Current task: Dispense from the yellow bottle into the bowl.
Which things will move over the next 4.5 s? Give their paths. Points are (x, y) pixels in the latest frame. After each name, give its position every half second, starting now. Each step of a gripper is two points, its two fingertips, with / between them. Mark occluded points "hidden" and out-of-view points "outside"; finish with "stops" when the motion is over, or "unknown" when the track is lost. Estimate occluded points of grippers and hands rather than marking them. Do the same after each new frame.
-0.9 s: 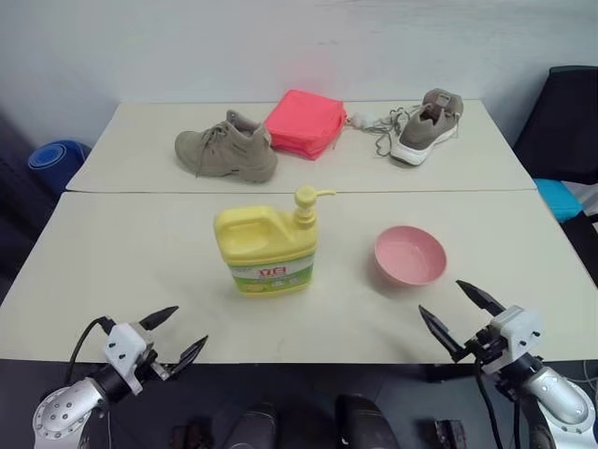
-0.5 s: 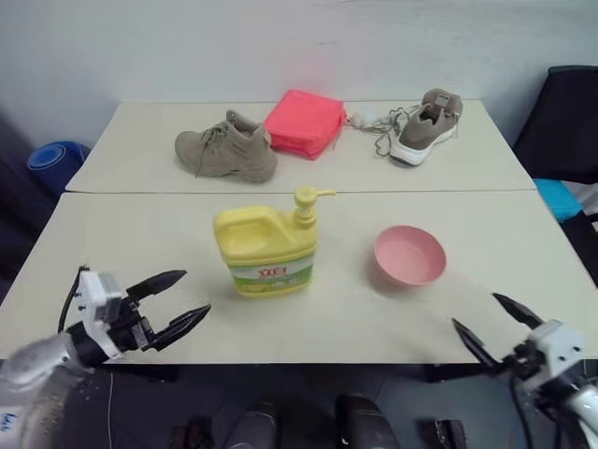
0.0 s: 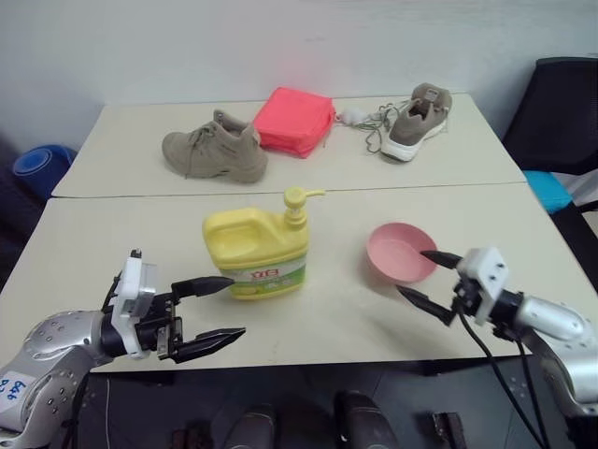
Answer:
pink bowl: (402, 254) (404, 254) (398, 228) (383, 200) (361, 199) (352, 196) (353, 195) (350, 197) (352, 208) (411, 240)
left gripper: (235, 281)/(246, 329) (240, 273)/(253, 322) (229, 185)/(241, 218) (262, 152)/(267, 166) (298, 166)/(300, 174) (313, 176)/(314, 180) (315, 183)/(316, 187) (312, 191)/(313, 195) (307, 191)/(307, 196) (216, 204)/(217, 208)
right gripper: (395, 285)/(420, 253) (378, 280)/(391, 262) (375, 258)/(386, 247) (364, 234)/(373, 224) (347, 235)/(356, 222) (339, 235)/(346, 220) (338, 232)/(346, 218) (336, 234)/(344, 221) (338, 244)/(346, 230) (393, 268)/(402, 259)

